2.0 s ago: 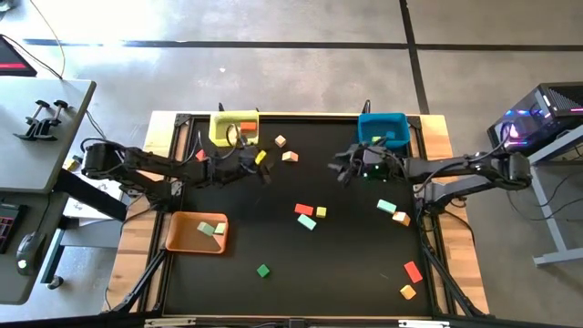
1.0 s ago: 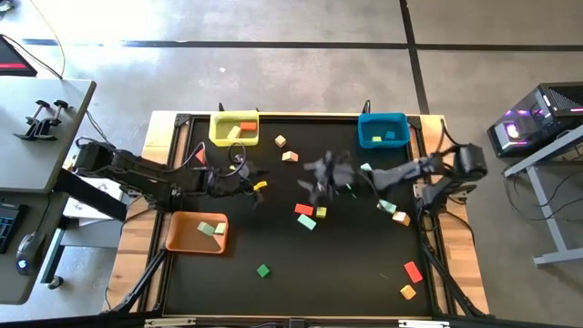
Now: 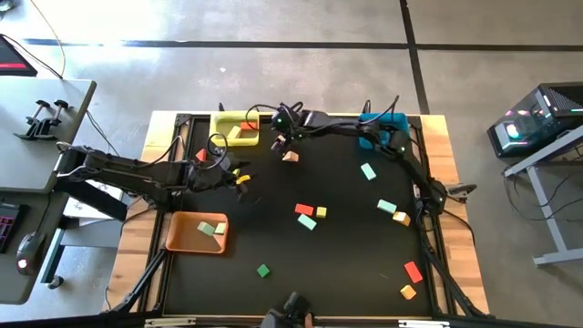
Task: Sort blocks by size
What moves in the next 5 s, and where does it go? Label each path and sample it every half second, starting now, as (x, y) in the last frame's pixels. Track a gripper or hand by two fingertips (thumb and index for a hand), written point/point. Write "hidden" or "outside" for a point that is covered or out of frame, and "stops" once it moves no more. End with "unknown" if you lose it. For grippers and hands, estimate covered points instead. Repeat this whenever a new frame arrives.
small wooden cube: (281, 140) (281, 140) hidden hidden hidden (295, 145) stops
right gripper: (277, 137)/(271, 149) (279, 137)/(272, 147) (281, 140)/(274, 147) (282, 141)/(277, 148) (291, 140)/(285, 146) (296, 143)/(290, 150) (296, 142)/(293, 151) (296, 138)/(294, 152) (294, 137)/(296, 154) (291, 141)/(298, 151) (308, 139)/(312, 145)
human hand: (305, 326)/(309, 315) (303, 325)/(307, 312) (305, 326)/(309, 314) (308, 323)/(312, 305) (315, 324)/(320, 310) (320, 325)/(325, 308) (320, 325)/(326, 307) (320, 325)/(325, 307) (317, 325)/(320, 304) (316, 325)/(319, 307) (320, 326)/(325, 314)

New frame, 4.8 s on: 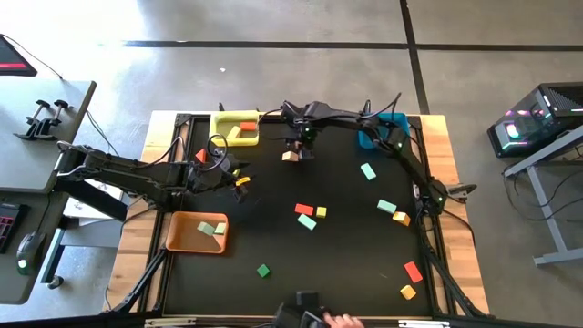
small wooden cube: (297, 145) hidden hidden hidden (375, 128) stops
orange trapezoid block: (402, 218) (402, 218) (402, 218) (402, 218) (402, 218) hidden hidden hidden hidden (402, 218) (381, 215)
left gripper: (251, 164)/(243, 187) (251, 168)/(250, 186) (252, 170)/(256, 185) (253, 170)/(258, 185) (255, 170)/(259, 184) (255, 169)/(260, 183) (256, 168)/(260, 183) (257, 168)/(261, 182) (258, 168)/(262, 182) (259, 168)/(264, 181) (264, 172)/(268, 187)
right gripper: (291, 143)/(298, 149) (334, 132)/(333, 139) (366, 127)/(361, 134) (361, 145)/(357, 154) (356, 162)/(352, 173) (357, 185)/(352, 198) (375, 195)/(371, 212) (388, 198)/(385, 217) (394, 204)/(390, 220) (399, 210)/(394, 223) (380, 210)/(377, 221)

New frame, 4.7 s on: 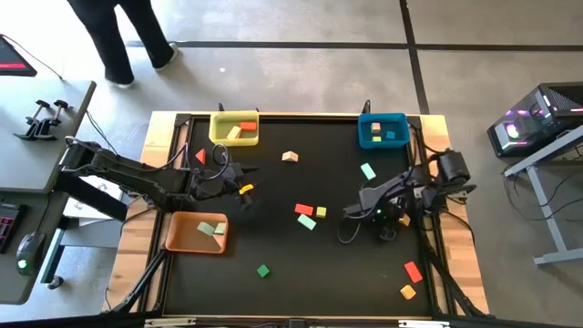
orange trapezoid block: (402, 218) (367, 214) (331, 209) (296, 205) (285, 202) (283, 202) (284, 198) (283, 203) (283, 203) (282, 207) (272, 208)
left gripper: (260, 168)/(264, 181) (267, 176)/(271, 190) (275, 183)/(278, 200) (282, 191)/(285, 209) (283, 194)/(285, 211) (283, 204)/(283, 218) (284, 204)/(284, 218) (292, 196)/(291, 210) (292, 194)/(289, 209) (289, 199)/(286, 210) (275, 201)/(275, 212)
right gripper: (401, 212)/(396, 224) (367, 208)/(364, 219) (333, 203)/(332, 213) (299, 199)/(301, 208) (288, 197)/(289, 208) (286, 197)/(288, 208) (285, 192)/(287, 204) (284, 193)/(286, 206) (286, 195)/(287, 208) (285, 195)/(286, 210) (286, 182)/(285, 194)

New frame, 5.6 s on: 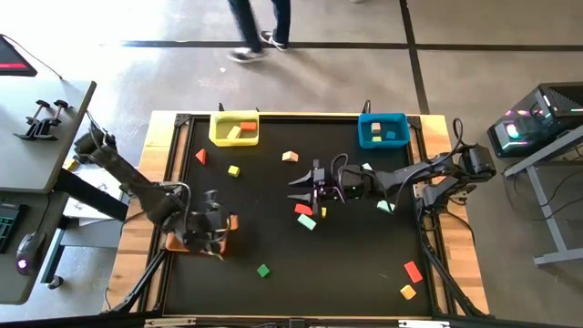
orange trapezoid block: (231, 222) hidden hidden hidden hidden (189, 240) stops
left gripper: (231, 216)/(231, 228) (193, 231)/(198, 239) (199, 225)/(206, 239) (208, 219)/(215, 239) (240, 207)/(238, 228) (270, 199)/(259, 217) (281, 200)/(274, 219) (287, 201)/(281, 220) stops
right gripper: (288, 184)/(287, 196) (288, 183)/(287, 195) (288, 183)/(287, 195) (289, 183)/(288, 195) (305, 186)/(304, 199) (327, 195)/(326, 209) (327, 219)/(325, 231) (311, 227)/(309, 241) (311, 219)/(308, 234) (308, 218)/(306, 233) (304, 219)/(303, 233)

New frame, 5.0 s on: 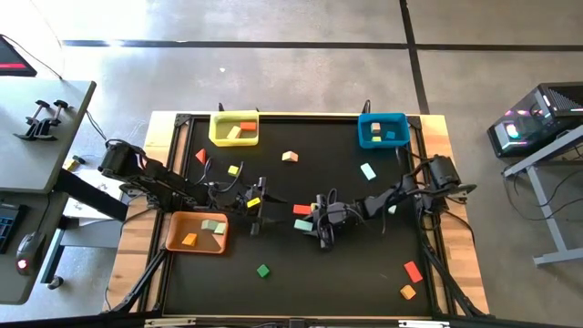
mint green rectangular block: (303, 225) (303, 225) (308, 229) (364, 138) (363, 134) (331, 147) (295, 188) (277, 206) (275, 205) (271, 205) hidden
left gripper: (289, 201)/(282, 221) (289, 201)/(282, 221) (289, 201)/(282, 221) (289, 201)/(282, 221) (281, 195)/(277, 216) (262, 181)/(265, 201) (269, 184)/(271, 202) (279, 201)/(276, 214) (280, 200)/(277, 210) (270, 191)/(269, 200) (247, 150)/(247, 159)
right gripper: (304, 219)/(303, 233) (306, 220)/(306, 231) (311, 222)/(312, 234) (371, 138)/(363, 145) (369, 133)/(361, 140) (337, 144)/(332, 154) (300, 182)/(300, 193) (277, 199)/(281, 210) (276, 197)/(282, 209) (279, 195)/(283, 204) (288, 188)/(288, 200)

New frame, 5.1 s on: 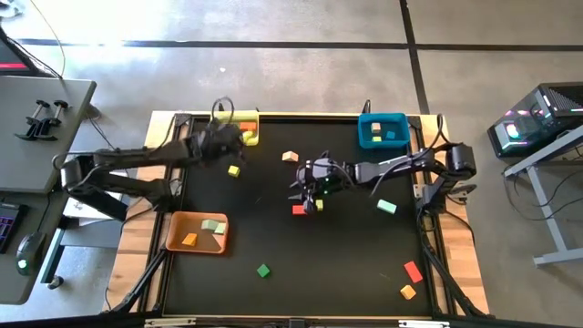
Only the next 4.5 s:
left gripper: (242, 142)/(242, 151) (241, 134)/(239, 143) (243, 132)/(240, 142) (256, 143)/(253, 155) (269, 155)/(266, 168) (269, 166)/(269, 179) (270, 170)/(270, 184) (270, 170)/(270, 184) (271, 172)/(272, 185) (272, 176)/(272, 190)
right gripper: (290, 187)/(289, 199) (290, 189)/(288, 200) (290, 189)/(288, 200) (293, 190)/(291, 203) (296, 192)/(294, 206) (338, 202)/(336, 216) (368, 222)/(369, 237) (382, 241)/(386, 255) (391, 263)/(397, 276) (392, 282)/(400, 293)

